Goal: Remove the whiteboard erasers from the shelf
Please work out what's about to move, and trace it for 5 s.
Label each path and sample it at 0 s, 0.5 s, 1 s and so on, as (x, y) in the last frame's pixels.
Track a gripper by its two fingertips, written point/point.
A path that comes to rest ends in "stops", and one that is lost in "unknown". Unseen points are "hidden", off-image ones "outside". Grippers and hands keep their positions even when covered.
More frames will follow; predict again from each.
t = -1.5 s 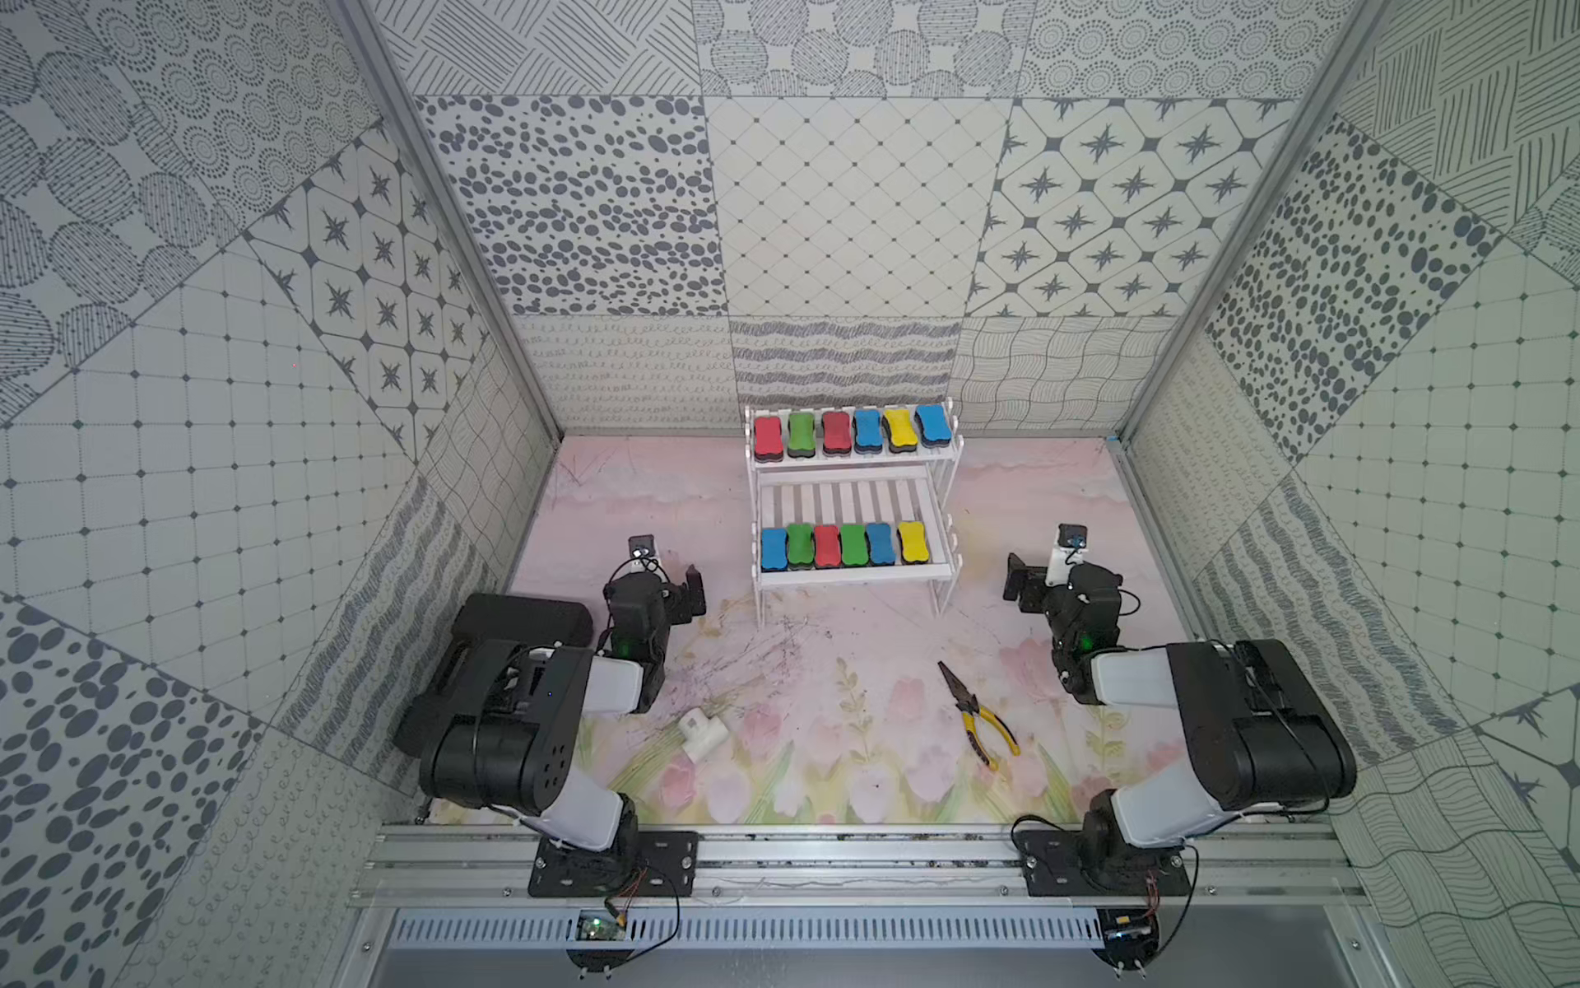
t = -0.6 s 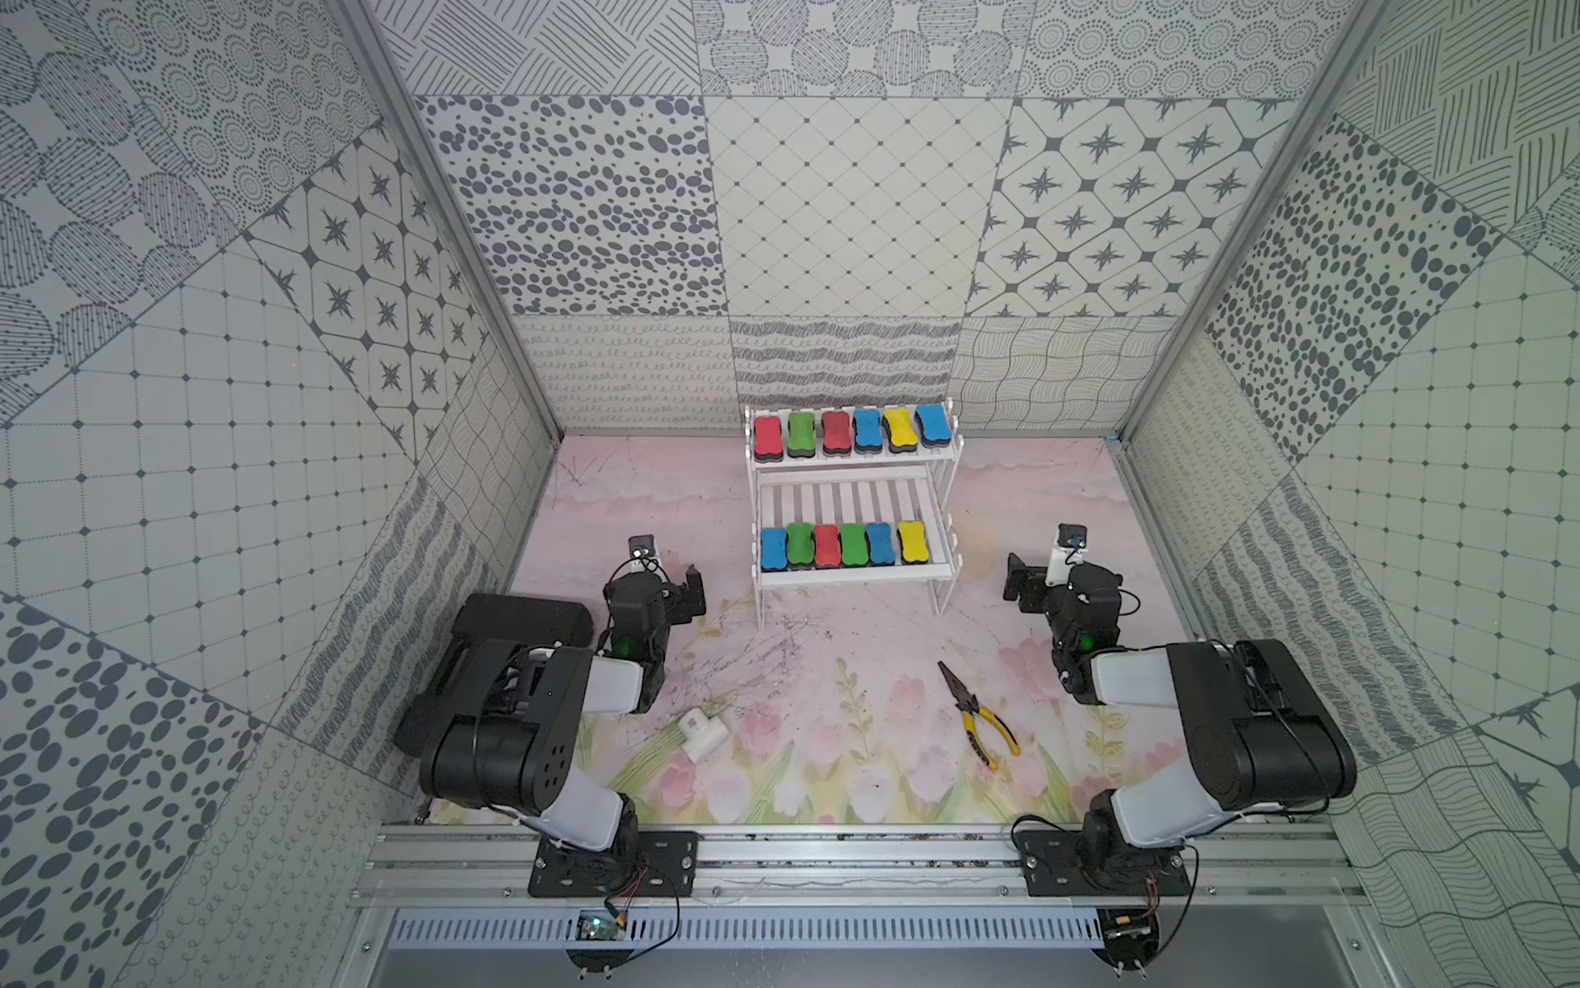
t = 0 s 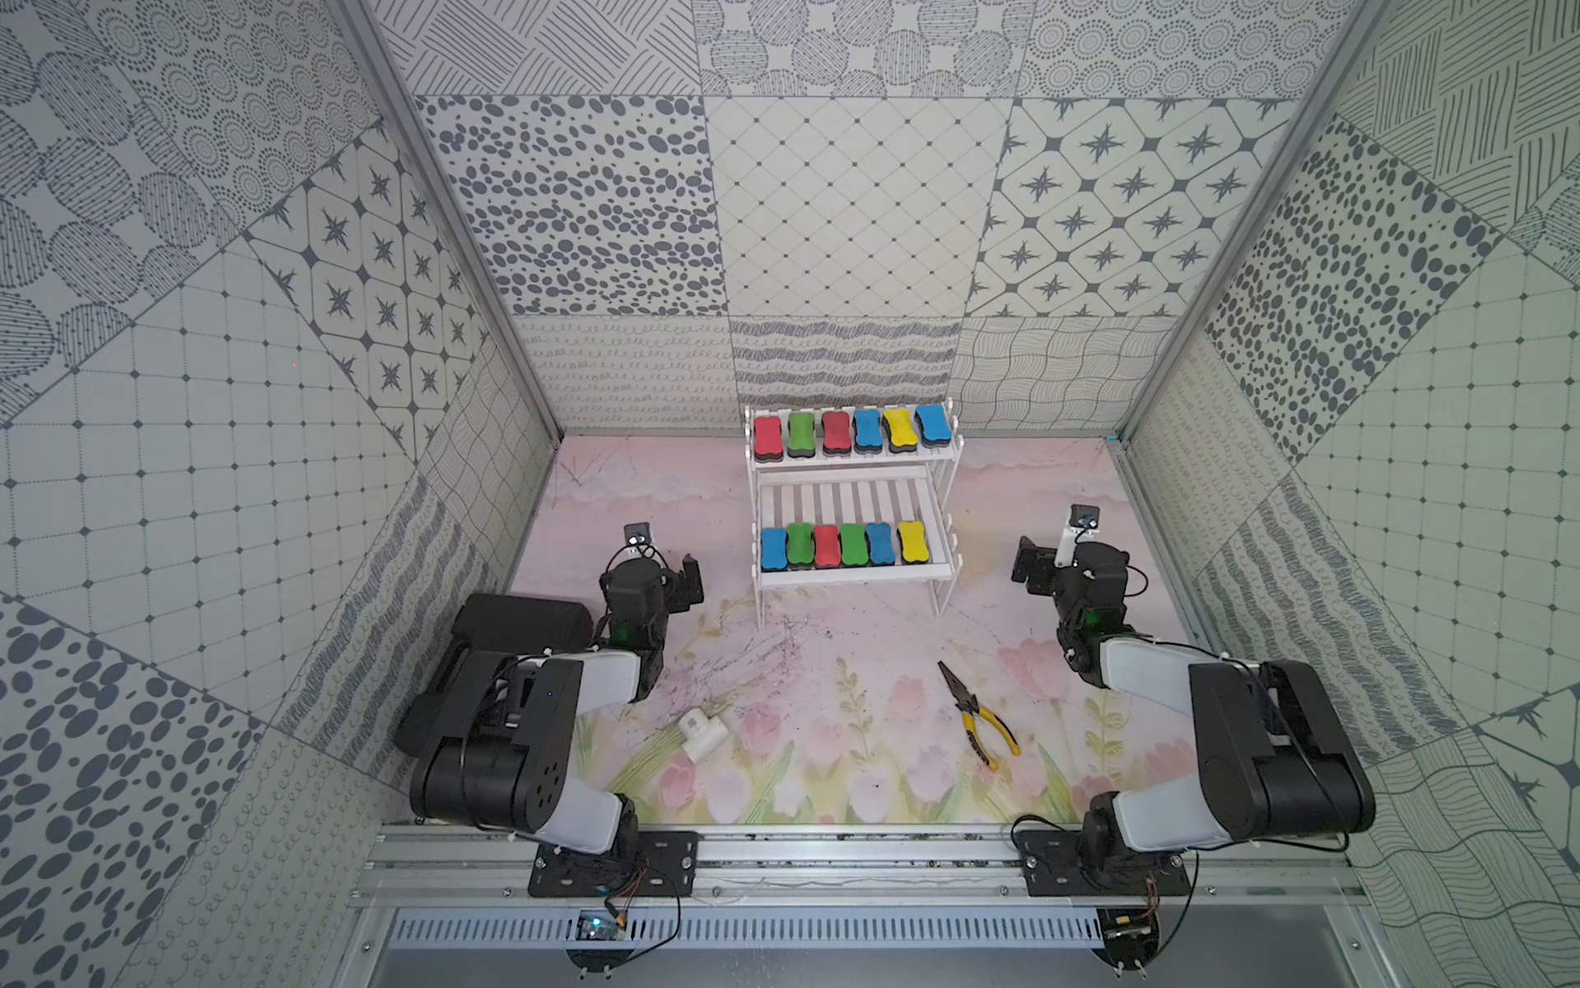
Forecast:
robot's left gripper: (631, 568)/(689, 560) (603, 514)/(660, 486) (598, 541)/(638, 495) (671, 522)/(697, 493) (730, 546)/(764, 522) (727, 554)/(768, 529) (727, 556)/(769, 531) (733, 549)/(775, 527) stops
robot's right gripper: (1021, 540)/(1080, 546) (1052, 526)/(1110, 552) (1033, 526)/(1078, 557) (989, 501)/(1031, 519) (991, 474)/(1023, 484) (961, 527)/(990, 534) (952, 531)/(982, 536) (965, 411)/(993, 415) (916, 408)/(946, 409) (916, 415)/(950, 415) (910, 420)/(945, 420)

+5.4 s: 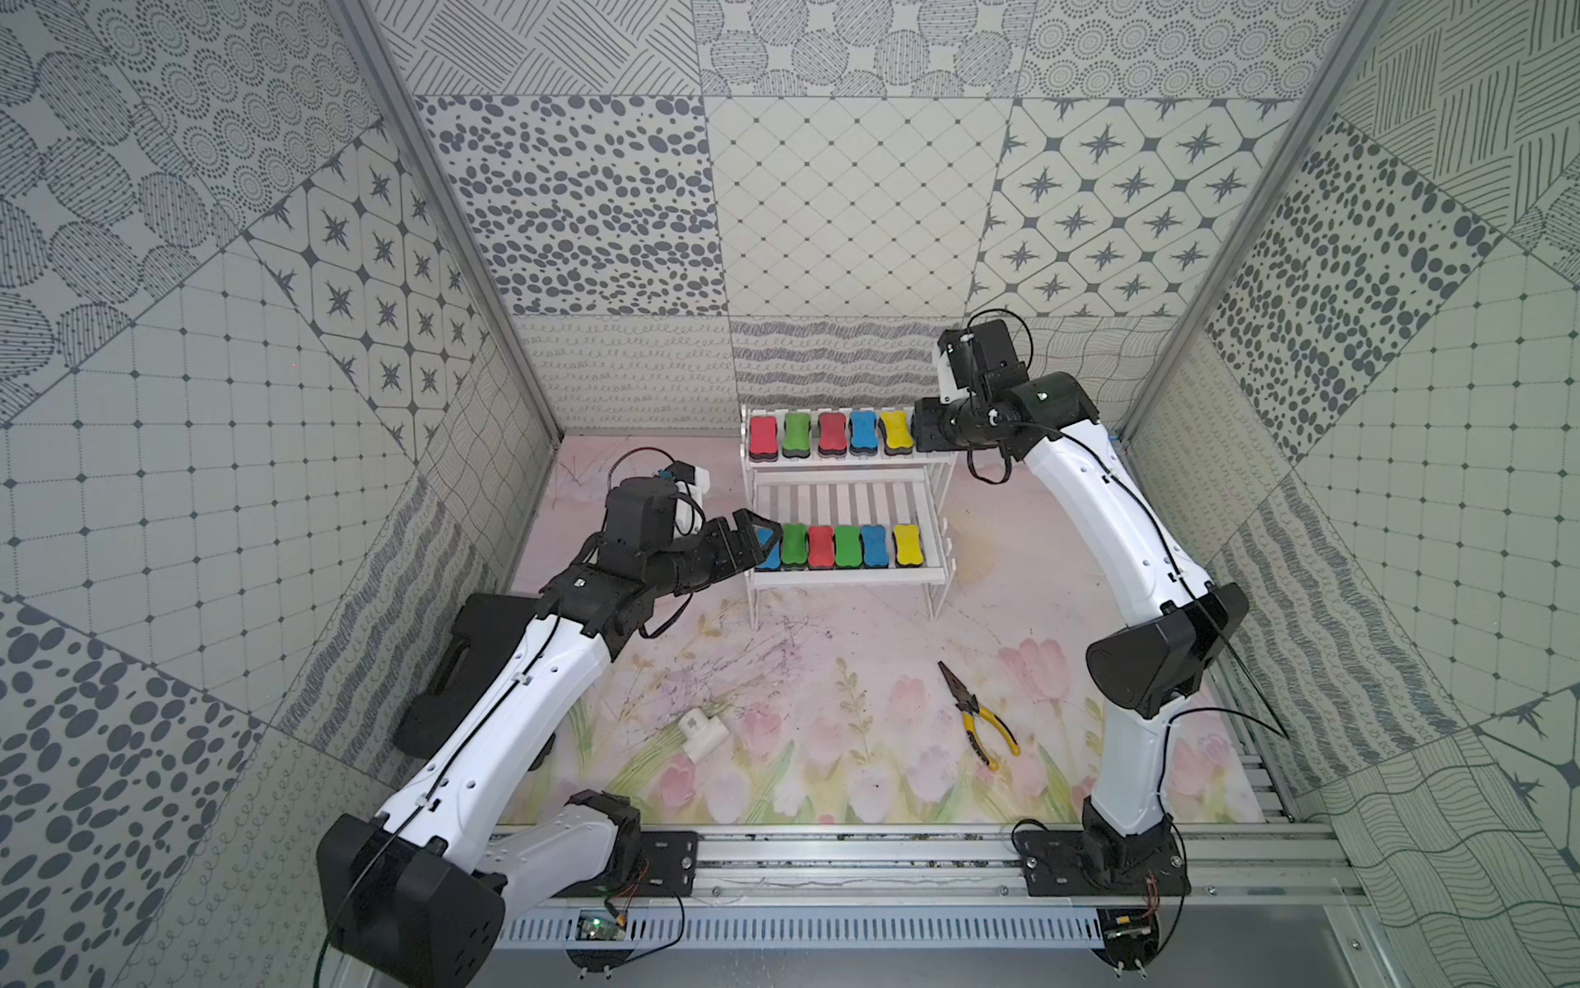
blue whiteboard eraser: (928, 427) (933, 430) (958, 551) (915, 648) (906, 667) stops
robot's left gripper: (738, 551)/(781, 530) (737, 550)/(779, 530) (730, 585)/(771, 565) (727, 610)/(769, 590) (728, 612)/(769, 591) (731, 610)/(772, 589) stops
robot's right gripper: (911, 429)/(943, 428) (921, 435)/(947, 434) (944, 557)/(967, 558) (900, 671)/(922, 671) (894, 667)/(925, 668) (897, 612)/(931, 612) (911, 421)/(947, 422) (876, 418)/(910, 417) (879, 424)/(914, 422) stops

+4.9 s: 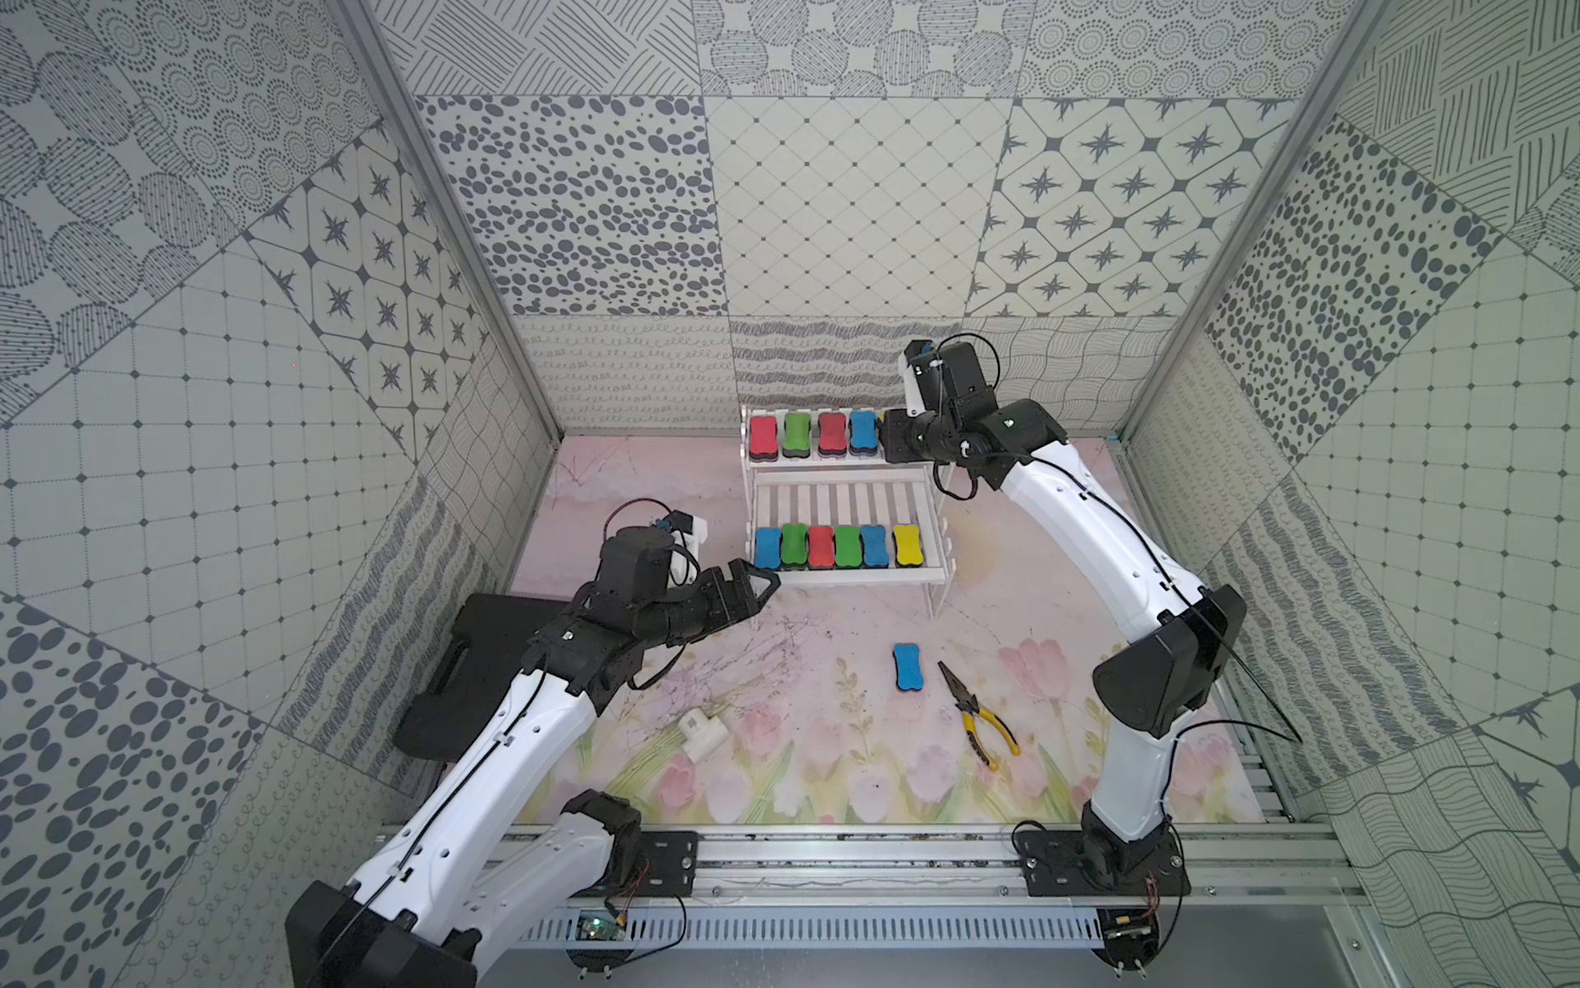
yellow whiteboard eraser: hidden hidden (923, 578) hidden hidden hidden hidden (872, 664) stops
robot's right gripper: (882, 432)/(906, 431) (916, 462)/(940, 463) (900, 611)/(923, 610) (863, 660)/(884, 659) (860, 665)/(883, 665) (854, 664)/(884, 663) (857, 651)/(888, 650) (868, 571)/(900, 568) (867, 440)/(898, 439) (853, 420)/(885, 418) (858, 429)/(885, 428)

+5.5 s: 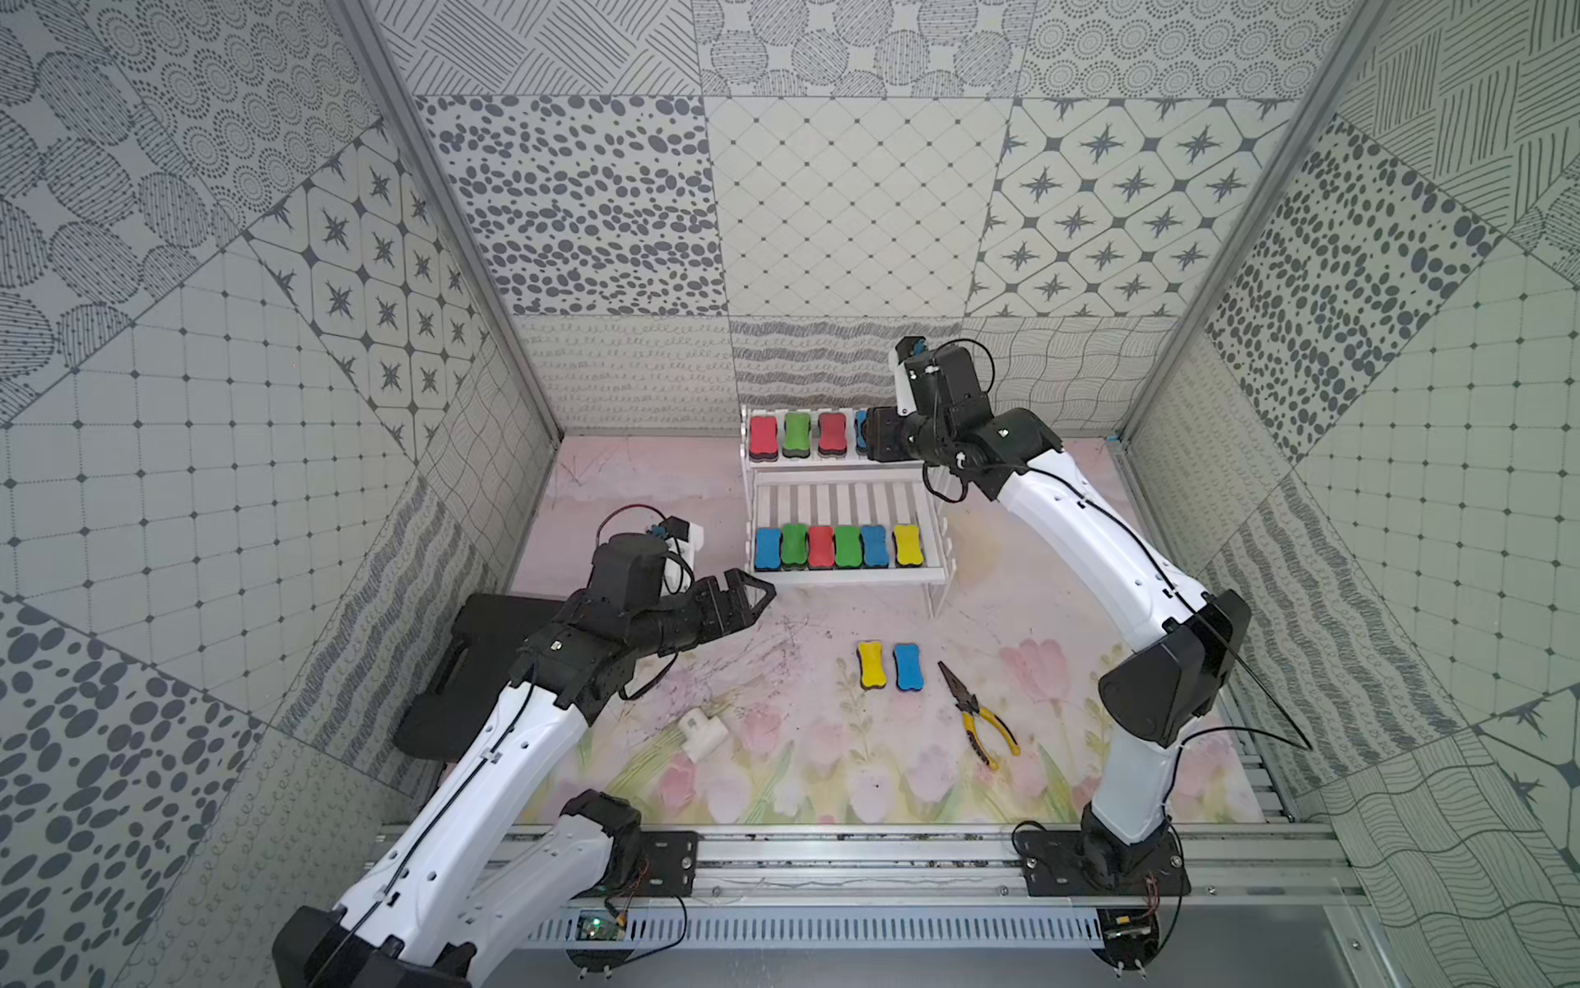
blue whiteboard eraser: (864, 432) hidden (869, 435) (876, 515) (886, 622) hidden hidden hidden (844, 667) stops
robot's left gripper: (729, 609)/(773, 591) (730, 610)/(774, 591) (730, 611)/(774, 592) (728, 609)/(772, 590) (725, 609)/(769, 591) (719, 618)/(764, 600) (718, 622)/(763, 604) (718, 621)/(763, 603) (754, 557)/(796, 545) (847, 441)/(889, 442) (839, 421)/(878, 427)
robot's right gripper: (861, 427)/(897, 425) (849, 428)/(890, 424) (854, 432)/(881, 430) (885, 469)/(909, 467) (866, 653)/(888, 649) (829, 667)/(850, 665) (831, 664)/(856, 665) (826, 661)/(860, 661) (878, 604)/(905, 604) (919, 607)/(945, 608) (928, 611)/(954, 613)

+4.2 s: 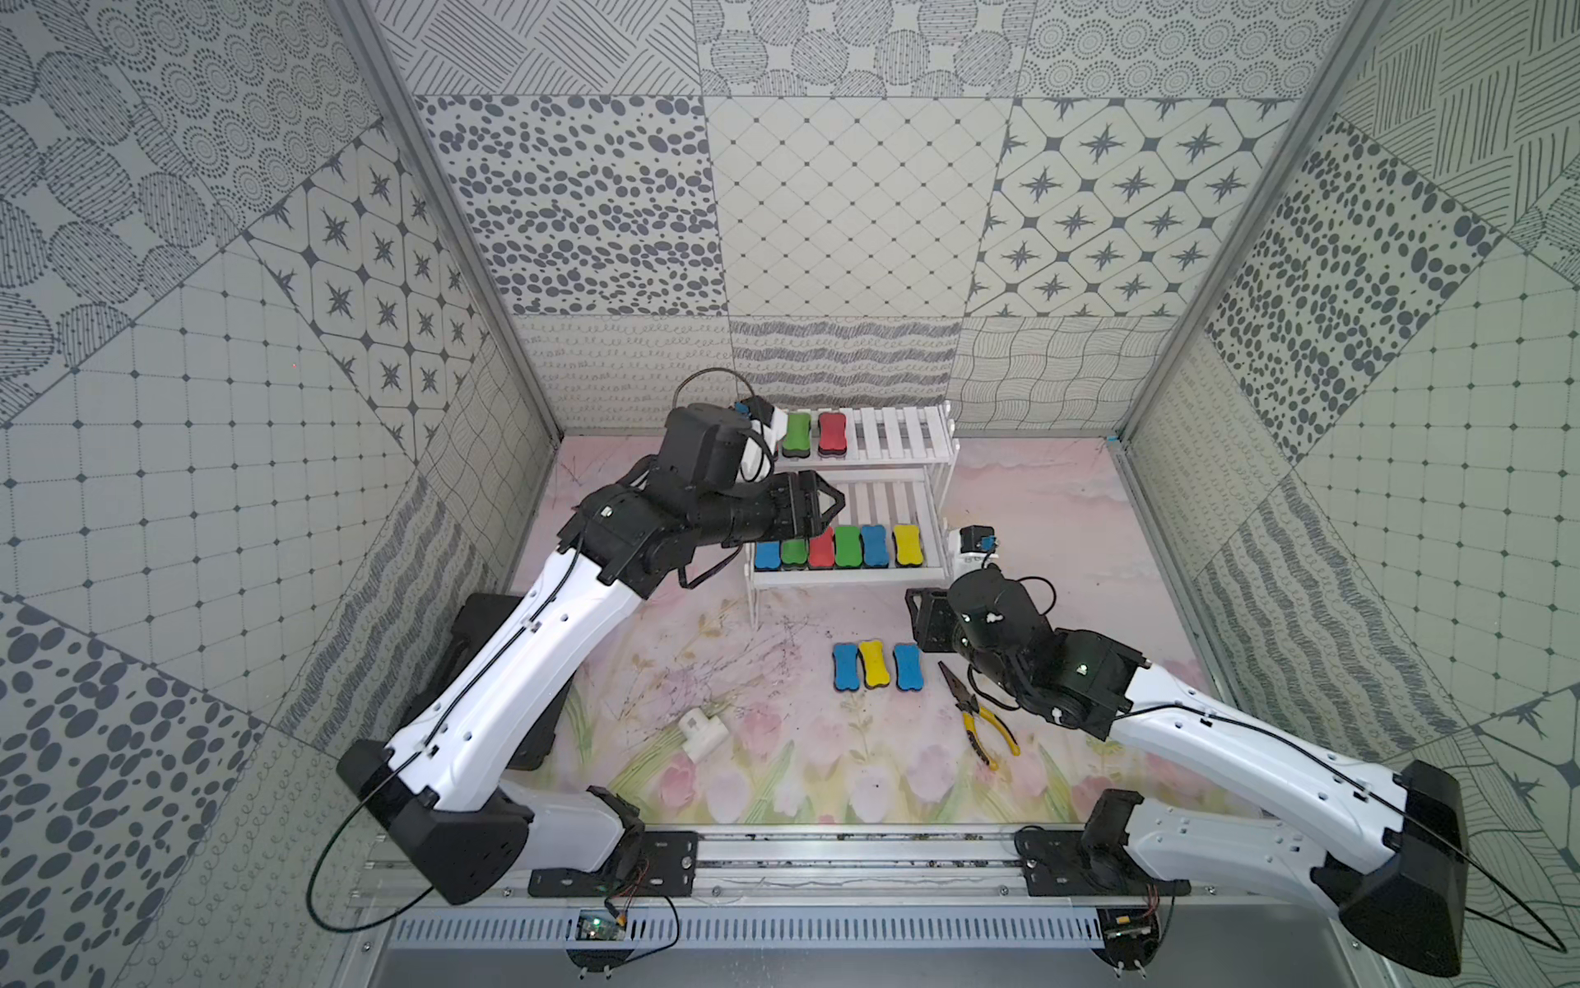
red whiteboard eraser: (832, 435) hidden hidden hidden hidden hidden hidden hidden hidden hidden (817, 667)
robot's left gripper: (800, 507)/(844, 501) (852, 418)/(894, 420) (828, 422)/(870, 429) (820, 428)/(862, 436) (829, 436)/(857, 442) (821, 445)/(846, 449) (757, 578)/(783, 582) (761, 670)/(783, 670) (803, 677)/(825, 678) (803, 673)/(837, 672) (810, 586)/(849, 582)
robot's right gripper: (907, 595)/(933, 596) (924, 609)/(951, 611) (929, 612)/(956, 614) (937, 609)/(964, 612) (942, 607)/(969, 611) (946, 606)/(973, 610) (950, 614)/(977, 618) stops

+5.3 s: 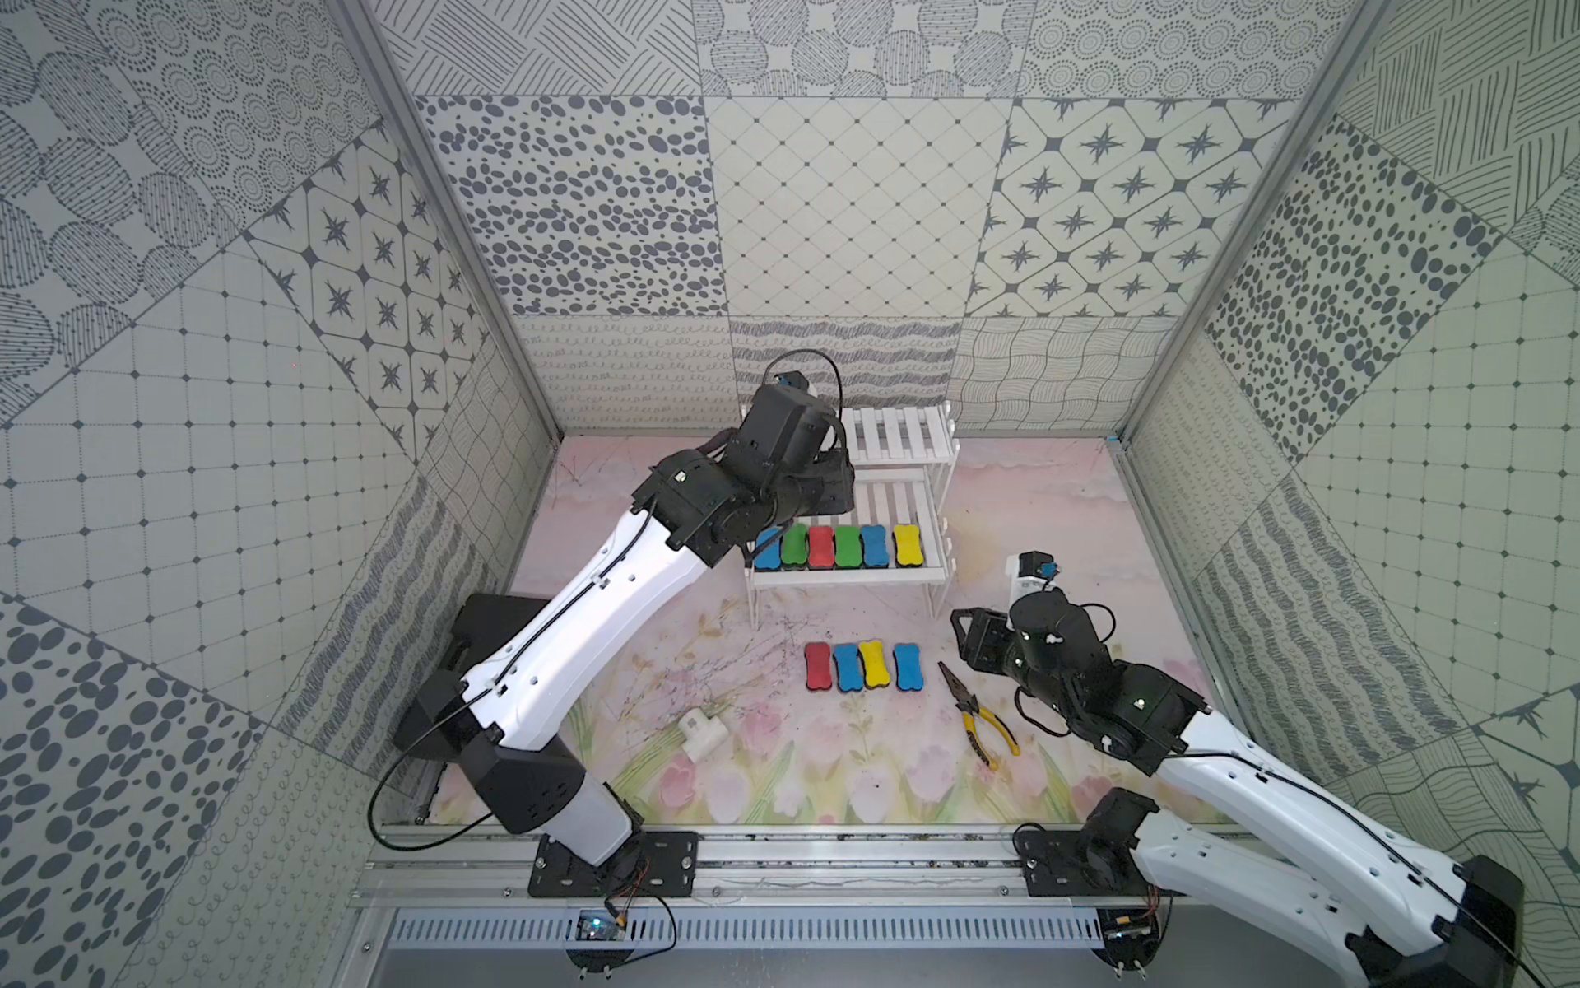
robot's left gripper: (813, 477)/(853, 474) (804, 435)/(843, 434) (807, 437)/(845, 439) (807, 431)/(849, 433) (793, 431)/(836, 433) (801, 438)/(825, 440) (795, 489)/(820, 493) (751, 653)/(775, 657) (758, 700)/(781, 700) (779, 682)/(807, 681) (774, 680)/(809, 677)

